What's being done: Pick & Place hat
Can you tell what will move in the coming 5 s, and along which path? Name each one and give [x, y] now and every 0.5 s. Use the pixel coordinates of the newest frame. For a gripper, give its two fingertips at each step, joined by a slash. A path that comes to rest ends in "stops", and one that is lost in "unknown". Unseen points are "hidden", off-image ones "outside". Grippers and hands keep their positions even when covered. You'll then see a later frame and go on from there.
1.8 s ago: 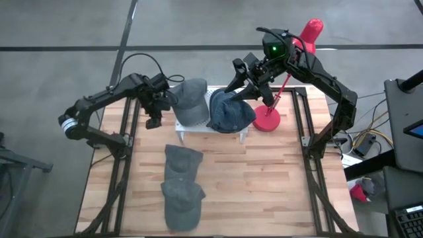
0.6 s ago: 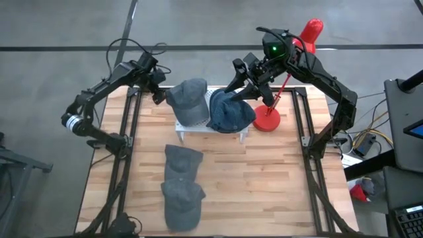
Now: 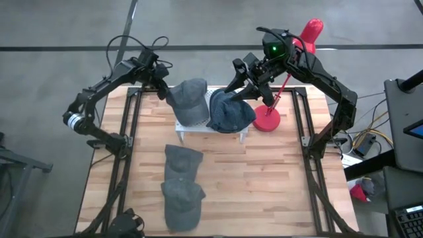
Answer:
robot's left gripper: [165, 83]/[169, 89] [172, 82]/[176, 89] [177, 81]/[181, 88] [180, 78]/[183, 85] [182, 70]/[185, 78] [192, 74]/[194, 82] [195, 73]/[197, 81] [199, 77]/[200, 85] [193, 69]/[195, 78] [174, 88]/[178, 95] [163, 120]/[170, 127]
robot's right gripper: [231, 99]/[225, 93] [231, 99]/[225, 93] [231, 99]/[225, 93] [231, 99]/[225, 93] [231, 99]/[225, 93] [231, 99]/[225, 93] [231, 99]/[225, 93] [231, 99]/[225, 93] [231, 99]/[225, 93] [231, 100]/[226, 94] [242, 114]/[236, 108]

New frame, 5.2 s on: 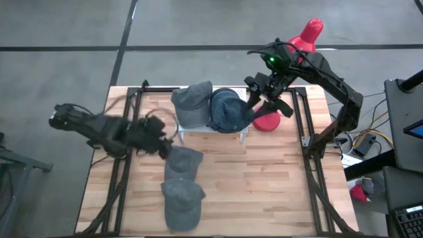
robot's left gripper: [167, 133]/[174, 140] [178, 157]/[184, 163] [177, 168]/[184, 175] [161, 183]/[168, 190] [161, 170]/[168, 178] [162, 171]/[169, 179] [160, 171]/[170, 184] [157, 172]/[168, 185] [167, 187]/[179, 193] [168, 196]/[184, 200] [175, 208]/[193, 209]
robot's right gripper: [251, 119]/[244, 113] [265, 121]/[262, 116] [280, 125]/[279, 122] stops

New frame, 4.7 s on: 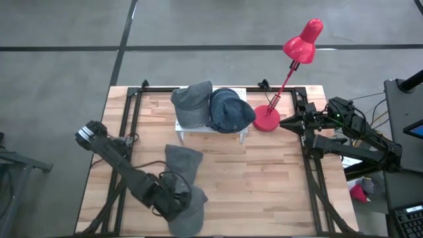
gray baseball cap: [186, 210] [186, 210] [187, 209] [186, 207] [184, 205] [183, 204] [183, 200] [185, 183] [183, 145] [180, 107] [191, 85]
robot's left gripper: [170, 199]/[187, 202] [175, 207]/[193, 207] [179, 201]/[196, 204] [180, 200]/[197, 204] [178, 202]/[193, 205] [185, 201]/[188, 201] [179, 200]/[180, 200] [190, 186]/[191, 186] [197, 155]/[197, 155] [185, 101]/[185, 101] [186, 81]/[187, 81]

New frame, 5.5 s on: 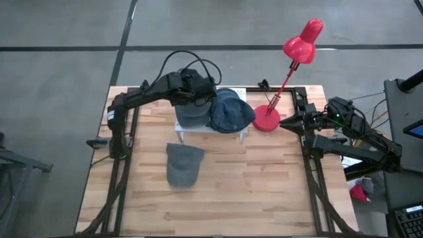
robot's left gripper: [193, 88]/[194, 88] [195, 94]/[195, 94] [194, 96]/[197, 97] [191, 94]/[198, 95] [189, 92]/[196, 93] [191, 119]/[198, 121] [180, 154]/[187, 154] [180, 158]/[186, 159] [181, 160]/[187, 161] [180, 160]/[187, 161] [178, 158]/[190, 160]

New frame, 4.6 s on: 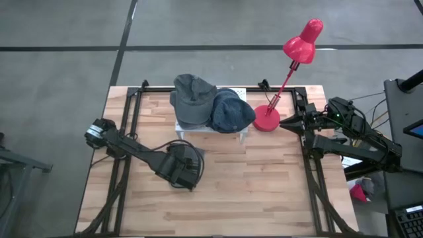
gray baseball cap: [184, 164] [183, 166] [182, 169] [181, 171] [181, 174] [187, 149] [190, 111] [192, 90] [193, 90] [194, 94] [195, 95]
robot's left gripper: [179, 160]/[188, 161] [179, 158]/[192, 160] [178, 167]/[189, 167] [186, 169]/[186, 169] [182, 172]/[182, 172] [190, 143]/[190, 143] [188, 96]/[188, 96] [191, 80]/[191, 80] [193, 81]/[194, 81] [194, 90]/[195, 90] [194, 91]/[198, 91]

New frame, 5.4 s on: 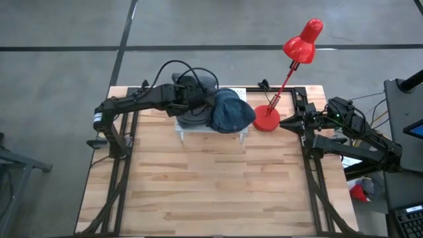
robot's left gripper: [193, 90]/[200, 91] [194, 90]/[201, 90] [188, 85]/[195, 86] [175, 101]/[181, 105] [165, 113]/[171, 118] [180, 139]/[184, 144] [184, 131]/[186, 136] [168, 122]/[169, 128] [169, 129]/[170, 134] [160, 126]/[161, 131] [161, 127]/[163, 132]

